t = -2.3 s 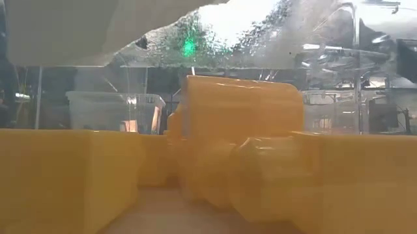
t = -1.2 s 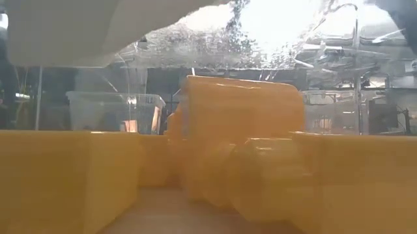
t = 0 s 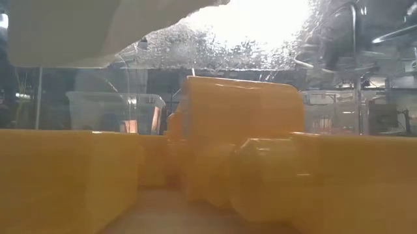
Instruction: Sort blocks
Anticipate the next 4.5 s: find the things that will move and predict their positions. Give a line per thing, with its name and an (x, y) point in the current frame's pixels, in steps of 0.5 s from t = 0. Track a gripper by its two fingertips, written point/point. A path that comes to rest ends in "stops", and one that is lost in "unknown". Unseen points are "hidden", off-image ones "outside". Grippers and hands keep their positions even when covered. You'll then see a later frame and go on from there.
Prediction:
black robot gripper: (301, 57)/(328, 69) (309, 78)/(337, 93) (318, 99)/(346, 118) (326, 85)/(349, 101) (331, 66)/(349, 83) (330, 68)/(348, 87) (329, 69)/(347, 91) stops

